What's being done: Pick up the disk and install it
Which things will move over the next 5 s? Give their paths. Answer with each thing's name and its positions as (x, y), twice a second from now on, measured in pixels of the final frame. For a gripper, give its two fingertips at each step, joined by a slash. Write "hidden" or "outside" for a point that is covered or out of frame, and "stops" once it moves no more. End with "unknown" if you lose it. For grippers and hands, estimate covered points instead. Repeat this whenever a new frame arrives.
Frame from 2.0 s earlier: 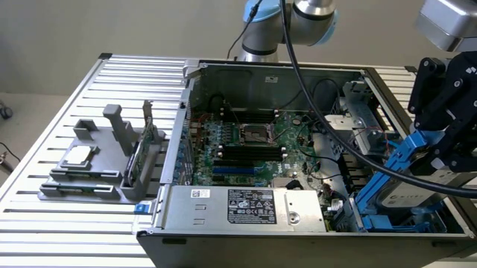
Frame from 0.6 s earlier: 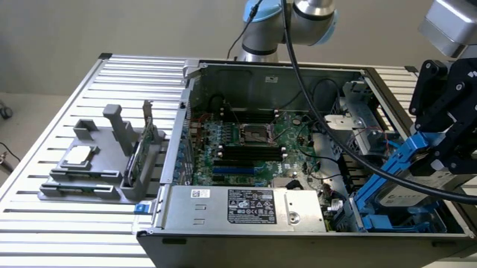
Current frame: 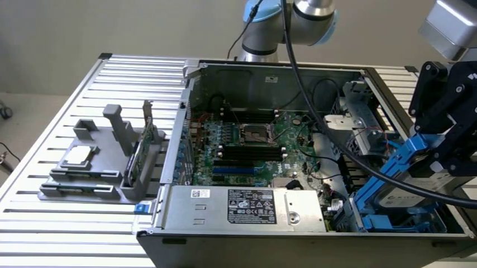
hard disk in blue caddy: (411, 181) (410, 183) (409, 184) (409, 185) (408, 186) (408, 187) (407, 188) (406, 190) (404, 193) (402, 195) (401, 198)
gripper: (406, 162)/(416, 179) (405, 164)/(414, 181) (404, 166)/(413, 183) (404, 167)/(413, 184) (403, 168)/(412, 185) (402, 170)/(410, 187) (401, 171)/(409, 188) (399, 172)/(408, 189) (398, 174)/(406, 191) (397, 175)/(405, 192) (394, 173)/(406, 196)

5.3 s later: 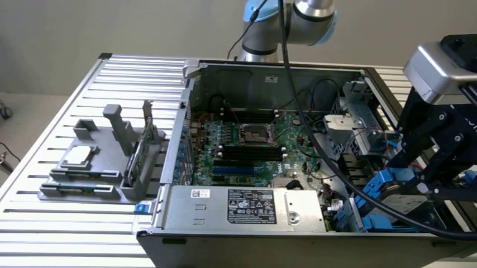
hard disk in blue caddy: (399, 199) (395, 203) (391, 207) (387, 210) stops
gripper: (394, 174)/(405, 196) (394, 173)/(406, 196) (399, 169)/(410, 192) (400, 167)/(412, 191) (401, 168)/(413, 191) (405, 175)/(411, 187) (412, 181)/(413, 182) (418, 181)/(418, 181) (416, 180)/(416, 180) (414, 180)/(415, 180) (412, 182)/(412, 182)

